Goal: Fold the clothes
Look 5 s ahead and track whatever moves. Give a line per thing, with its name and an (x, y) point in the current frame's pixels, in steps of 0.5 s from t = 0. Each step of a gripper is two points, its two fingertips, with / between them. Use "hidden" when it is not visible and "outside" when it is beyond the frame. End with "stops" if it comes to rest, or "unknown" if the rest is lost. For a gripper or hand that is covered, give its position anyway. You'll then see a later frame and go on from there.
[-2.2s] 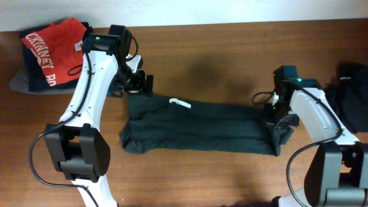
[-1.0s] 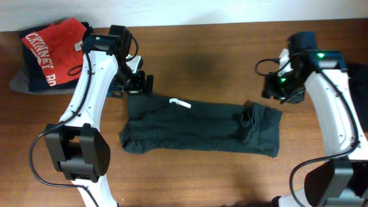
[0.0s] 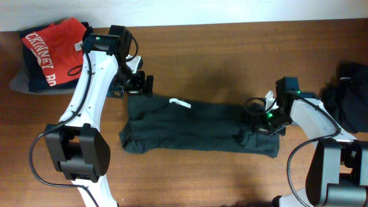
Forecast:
dark green t-shirt: (197, 126) (197, 126) (197, 126) (197, 126) (197, 126) (197, 126) (197, 126) (197, 126) (202, 125) (210, 124) (208, 124)
robot's right gripper: (254, 130)/(255, 131) (249, 133)/(250, 133) (278, 95)/(304, 105) (290, 120)/(308, 135) (282, 125)/(296, 140) (275, 128)/(288, 141) (264, 125)/(278, 134) (265, 128)/(273, 131) (274, 125)/(274, 125) (285, 122)/(285, 122) (276, 124)/(276, 124)

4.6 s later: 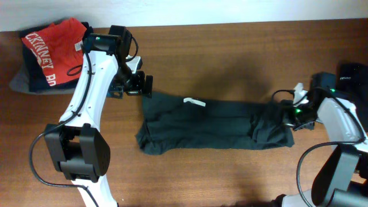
dark green t-shirt: (211, 124) (207, 124) (203, 124) (199, 124) (196, 124) stops
robot's right gripper: (282, 122)/(283, 122) (275, 122)/(276, 122) (267, 119)/(267, 119) (256, 120)/(257, 120) (245, 124)/(245, 123) (219, 125)/(233, 122) (235, 112)/(247, 111) (247, 128)/(247, 128) (231, 140)/(231, 140) (227, 138)/(227, 138) (219, 145)/(219, 145)

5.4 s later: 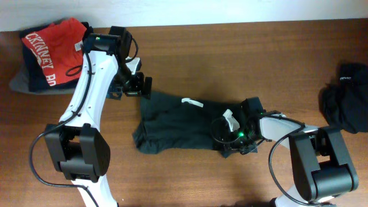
robot's right gripper: (215, 148)/(215, 148) (212, 111)/(212, 111) (216, 116)/(216, 116) (215, 110)/(215, 110) (230, 95)/(230, 95) (224, 128)/(225, 128) (224, 130)/(224, 130) (227, 127)/(227, 127) (223, 143)/(223, 143) (226, 111)/(226, 111) (223, 105)/(224, 106)

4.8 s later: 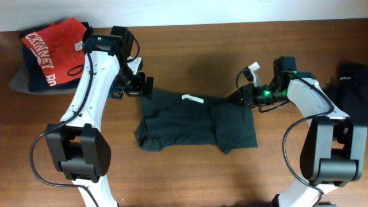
robot's left gripper: (123, 97)/(150, 97) (123, 97)/(150, 96) (123, 97)/(151, 96) (124, 94)/(151, 93) (124, 94)/(151, 93) (124, 94)/(151, 93) (124, 94)/(151, 93) (124, 94)/(151, 93) (124, 94)/(151, 93) (134, 85)/(160, 83) (141, 93)/(164, 90)
robot's right gripper: (227, 100)/(228, 100) (215, 117)/(216, 118) (234, 96)/(236, 97) (249, 85)/(270, 84) (254, 104)/(278, 105) (254, 108)/(278, 111) (261, 130)/(289, 125) (265, 153)/(296, 142) stops

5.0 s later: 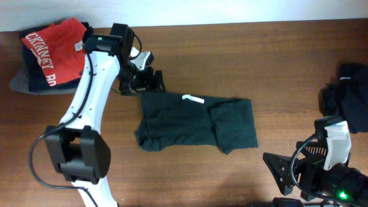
dark green t-shirt: (194, 121) (194, 121) (194, 121) (194, 121) (194, 121) (194, 121) (195, 121) (196, 122) (185, 122) (172, 121) (158, 121)
robot's left gripper: (141, 93)/(164, 90) (108, 94)/(140, 94) (124, 117)/(148, 116) (131, 125)/(151, 123) (133, 120)/(153, 119) (141, 124)/(157, 121) (150, 126)/(166, 124) (157, 129)/(157, 129) (129, 125)/(129, 125) (106, 104)/(107, 104) (138, 108)/(139, 108)

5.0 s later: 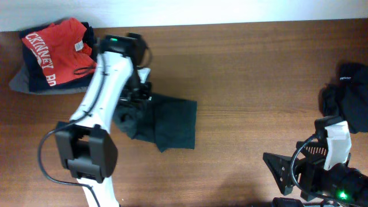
dark green t-shirt: (158, 121) (165, 122) stops
robot's left gripper: (138, 108)/(139, 108) (155, 116)/(156, 117) (163, 116)/(164, 116) (169, 117)/(171, 118) (173, 118)/(181, 119) (182, 122)/(196, 126) (167, 102)/(194, 111) (136, 98)/(164, 96) (128, 99)/(154, 89) (135, 117)/(158, 105) (139, 117)/(161, 105)

